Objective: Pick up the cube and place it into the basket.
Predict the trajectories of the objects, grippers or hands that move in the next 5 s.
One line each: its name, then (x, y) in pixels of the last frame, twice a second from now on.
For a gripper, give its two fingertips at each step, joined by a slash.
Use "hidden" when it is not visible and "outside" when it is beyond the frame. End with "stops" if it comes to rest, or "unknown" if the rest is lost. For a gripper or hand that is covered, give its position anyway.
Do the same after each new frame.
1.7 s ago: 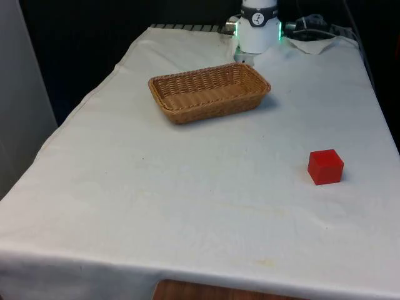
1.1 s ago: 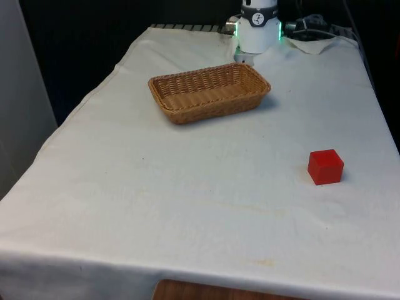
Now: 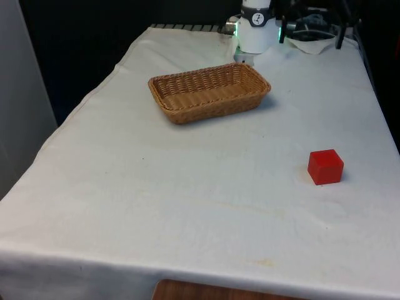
black two-finger gripper: (281, 42)/(338, 47) (289, 64)/(344, 71) (297, 86)/(349, 94) (305, 109)/(354, 117) (305, 121)/(355, 126) (304, 130)/(355, 133) (305, 142)/(354, 142) (305, 154)/(353, 153) (306, 167)/(351, 163) (313, 172)/(345, 167) (314, 167)/(344, 162)

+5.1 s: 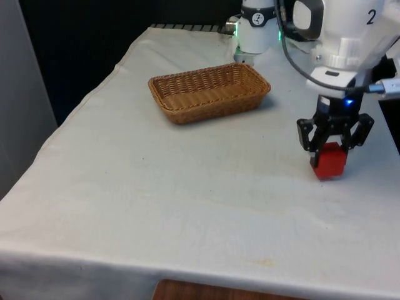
red cube: (329, 160) (326, 136) (314, 105) (298, 86) (281, 75) (264, 64) (247, 53) (233, 59) (220, 65) (209, 73) (207, 85)
black two-finger gripper: (314, 166)/(344, 161) (312, 142)/(341, 138) (299, 110)/(329, 108) (284, 90)/(314, 89) (267, 79)/(296, 78) (250, 67)/(278, 67) (234, 56)/(260, 57) (221, 62)/(246, 63) (208, 68)/(232, 69) (198, 76)/(220, 76) (196, 87)/(218, 87)

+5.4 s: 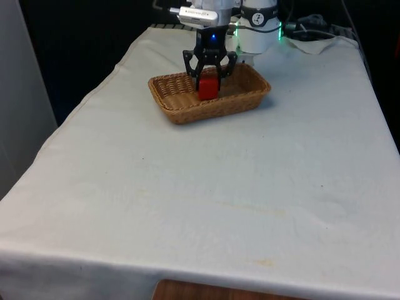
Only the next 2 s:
black two-finger gripper: (198, 89)/(219, 89) (191, 86)/(224, 86) (188, 74)/(224, 75) (183, 63)/(220, 65) (175, 56)/(216, 60)

